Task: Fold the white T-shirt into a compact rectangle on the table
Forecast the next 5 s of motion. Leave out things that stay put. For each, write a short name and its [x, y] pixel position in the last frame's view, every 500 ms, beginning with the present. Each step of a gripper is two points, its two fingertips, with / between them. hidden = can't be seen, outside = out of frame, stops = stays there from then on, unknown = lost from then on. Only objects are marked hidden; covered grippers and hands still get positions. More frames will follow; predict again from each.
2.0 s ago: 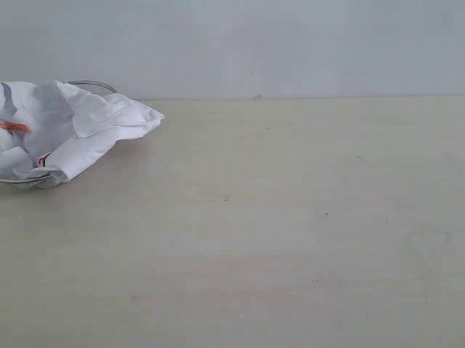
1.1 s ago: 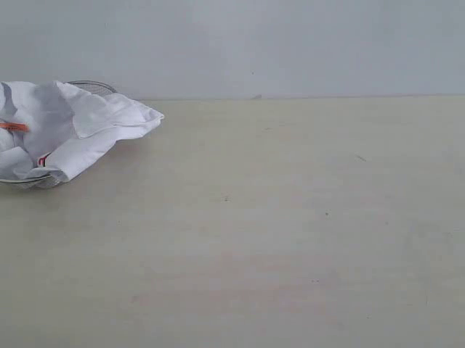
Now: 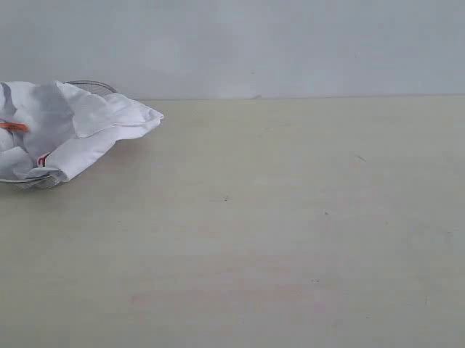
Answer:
robot's left gripper: outside [31, 208]/[34, 206] outside/[4, 119] outside/[20, 103] outside/[18, 128] [8, 113]/[42, 100] outside/[31, 85] outside/[35, 101] outside/[24, 94] outside/[31, 105] [11, 106]/[18, 105]

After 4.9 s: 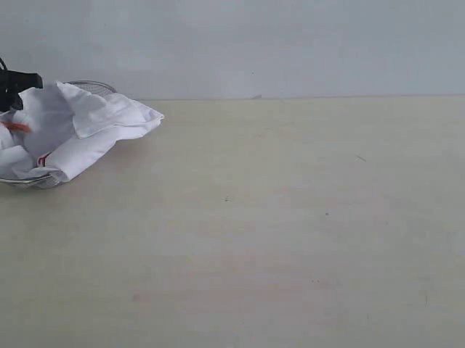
white T-shirt: [64, 129] [64, 129] [64, 129] [64, 129] [68, 130] [72, 130] [75, 129] stops
wire mesh basket: [52, 135] [52, 135] [52, 135] [52, 135] [56, 135] [60, 135] stops
robot's left gripper: [9, 106]/[20, 105] [13, 105]/[16, 104] outside outside/[33, 92] [4, 111]/[41, 106] [34, 109]/[40, 108] [16, 111]/[19, 111] [15, 62]/[18, 62] outside outside outside/[27, 101]

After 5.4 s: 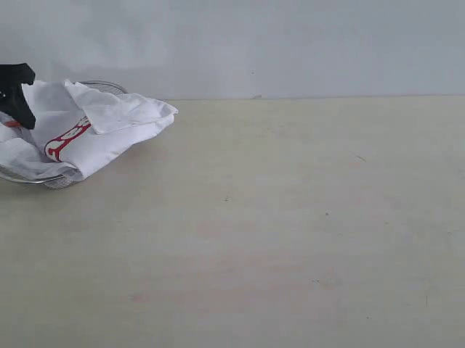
white T-shirt: [76, 128] [76, 128] [77, 126] [75, 122] [73, 122] [65, 119] [74, 142] [80, 154] stops
robot's left gripper: outside/[35, 124] [12, 161]/[53, 153] [31, 172]/[70, 164] [50, 184]/[66, 181] [44, 128]/[47, 127] [33, 20]/[36, 19] outside outside [2, 231]/[51, 206] [18, 217]/[61, 192] [37, 198]/[60, 183]

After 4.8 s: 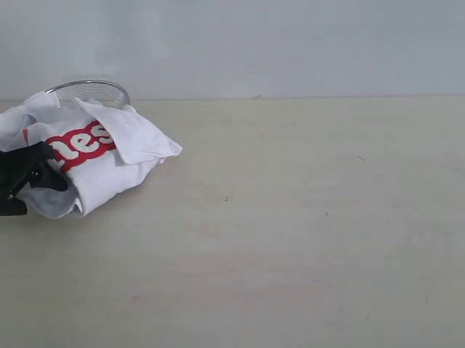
white T-shirt: [81, 154] [83, 154] [83, 145] [57, 114] [94, 117] [109, 167] [134, 165] [137, 170] [141, 174] [146, 183] [154, 207]
wire mesh basket: [62, 135] [62, 135] [61, 135] [60, 138] [64, 147] stops
robot's left gripper: [28, 206]/[65, 184] [47, 191]/[50, 189] [49, 156]/[51, 154] [29, 4]/[31, 2] outside outside outside outside outside outside [124, 50]/[124, 50]
robot's right gripper: outside outside outside outside outside outside outside outside outside [442, 97]/[443, 97] [361, 69]/[361, 69]

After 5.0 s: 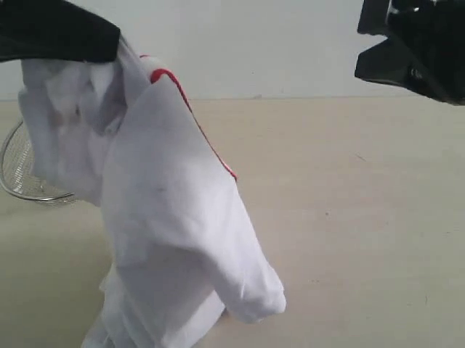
white T-shirt: [154, 207] [158, 235] [160, 254] [160, 253] [160, 253] [160, 252] [162, 250] [172, 251] [182, 252] [187, 253] [187, 254]
robot's left gripper: [124, 50]/[124, 50] [125, 153]/[126, 154] [118, 155]/[119, 157] [120, 153]/[121, 154] [122, 151]/[123, 153] [124, 149]/[125, 150] [124, 149]/[125, 150] [131, 141]/[133, 142] [148, 132]/[150, 133] [148, 142]/[149, 143] [148, 142]/[149, 143]
robot's right gripper: [361, 69]/[361, 69] [275, 197]/[317, 200] [238, 248]/[276, 238] [241, 264]/[276, 252] [242, 258]/[275, 246] [249, 279]/[276, 269] [263, 251]/[264, 250] [376, 128]/[376, 128] [350, 176]/[350, 176] [294, 240]/[294, 240] [299, 244]/[299, 244]

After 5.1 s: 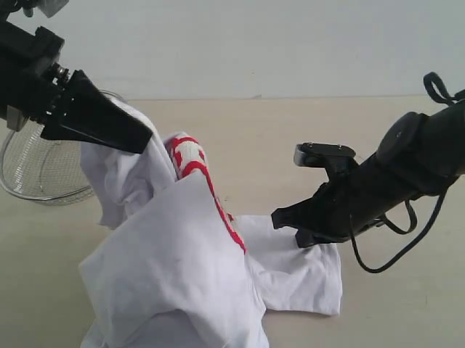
white T-shirt: [187, 254] [203, 261] [217, 260] [225, 256] [225, 256] [228, 252] [243, 238] [267, 222] [275, 220] [274, 223] [272, 230]
robot's left gripper: [147, 142]/[149, 143] [141, 130]/[157, 136] [143, 121]/[161, 125] [145, 118]/[163, 122] [145, 122]/[163, 124] [147, 125]/[164, 126] [150, 121]/[168, 119] [150, 121]/[168, 119] [149, 119]/[167, 117] [148, 119]/[167, 116] [147, 134]/[159, 133]
robot's right gripper: [299, 244]/[299, 244] [300, 234]/[301, 234] [350, 192]/[350, 192] [354, 161]/[354, 161] [316, 213]/[316, 213] [312, 212]/[313, 212] [343, 173]/[343, 173] [376, 152]/[376, 152] [345, 105]/[346, 105] [266, 144]/[267, 144] [237, 206]/[238, 206]

